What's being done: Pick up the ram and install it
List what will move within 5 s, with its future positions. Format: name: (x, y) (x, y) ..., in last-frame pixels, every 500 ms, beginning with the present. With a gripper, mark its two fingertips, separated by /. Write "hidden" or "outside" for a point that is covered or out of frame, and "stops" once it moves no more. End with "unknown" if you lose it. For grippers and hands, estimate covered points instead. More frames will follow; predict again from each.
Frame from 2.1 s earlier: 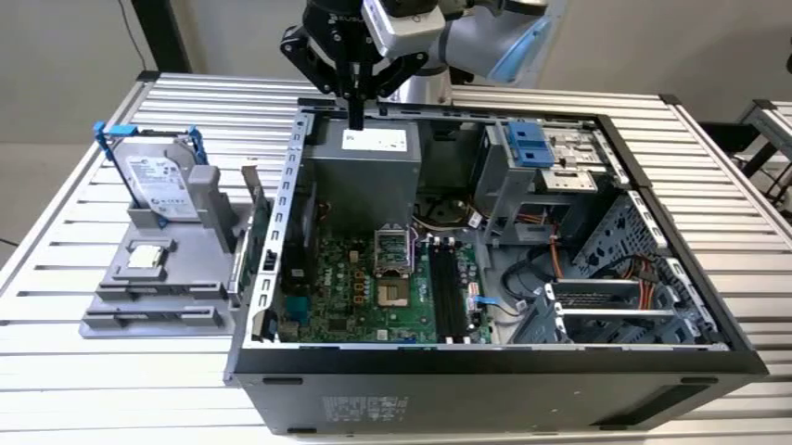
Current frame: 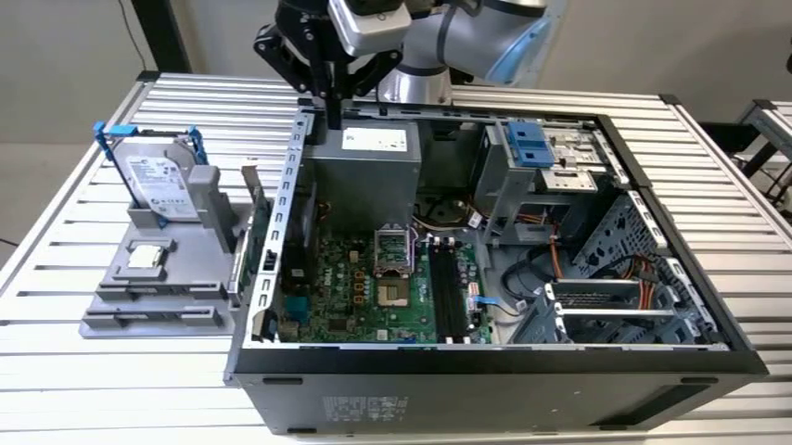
gripper: (336, 125)/(336, 125) (329, 125)/(329, 125) (321, 124)/(321, 124) (311, 124)/(311, 124) (302, 124)/(302, 124) (294, 124)/(294, 124) (285, 123)/(285, 123) (277, 123)/(277, 123) (269, 123)/(269, 123) (261, 122)/(261, 122) (252, 122)/(252, 122)

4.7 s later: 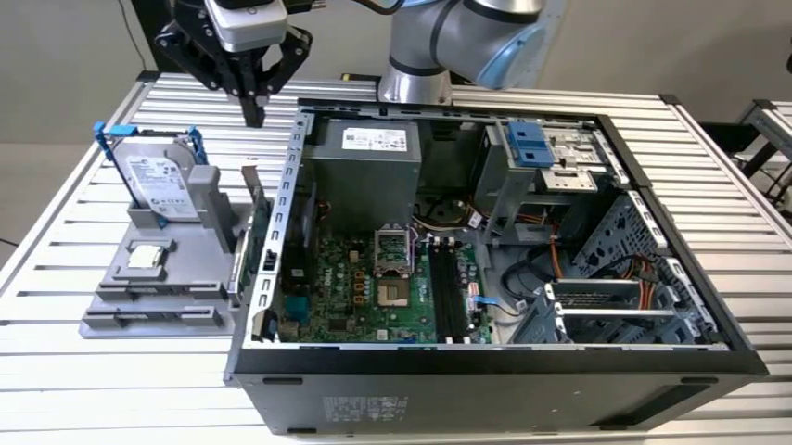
gripper: (257, 122)/(257, 122) (249, 122)/(249, 122) (240, 122)/(240, 122) (230, 121)/(230, 121) (220, 121)/(220, 121) (210, 121)/(210, 121) (199, 120)/(199, 120) (189, 120)/(189, 120) (179, 120)/(179, 120) (169, 119)/(169, 119) (158, 119)/(158, 119)

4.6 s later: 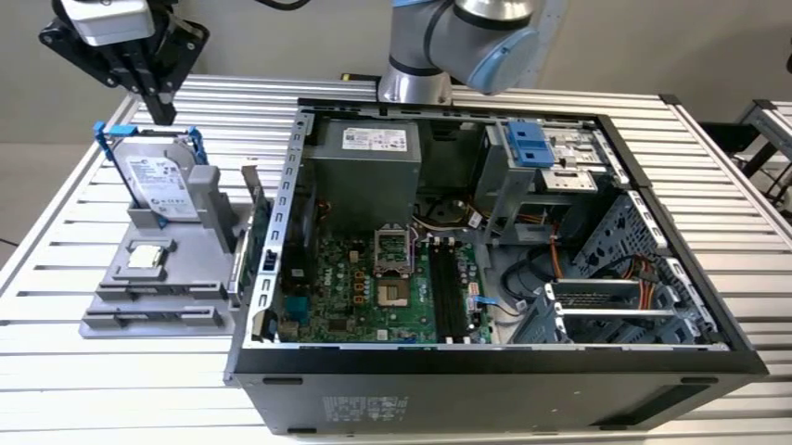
gripper: (167, 119)/(167, 119) (155, 119)/(155, 119) (143, 118)/(143, 118) (131, 118)/(131, 118) (119, 118)/(119, 118) (109, 117)/(109, 117) (105, 117)/(105, 117) (104, 118)/(104, 118) (100, 124)/(100, 124) (96, 131)/(96, 131) (91, 138)/(91, 138)

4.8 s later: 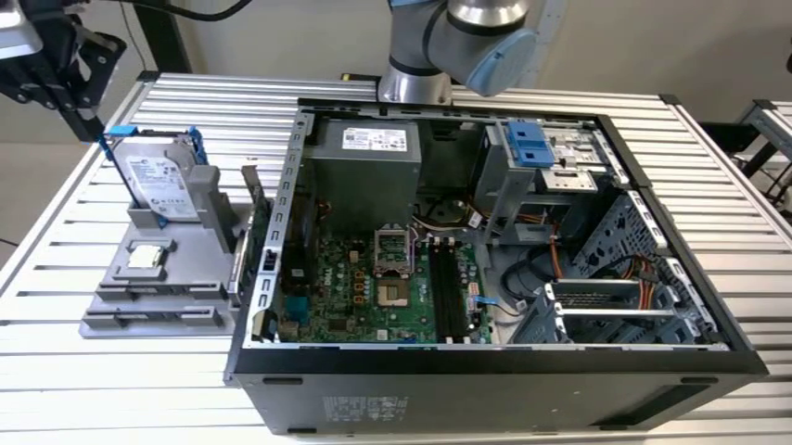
gripper: (93, 135)/(93, 135) (89, 143)/(89, 143) (83, 151)/(83, 151) (77, 160)/(77, 160) (71, 168)/(71, 168) (65, 178)/(65, 178) (58, 188)/(58, 188) (57, 190)/(57, 190) (52, 197)/(52, 197) stops

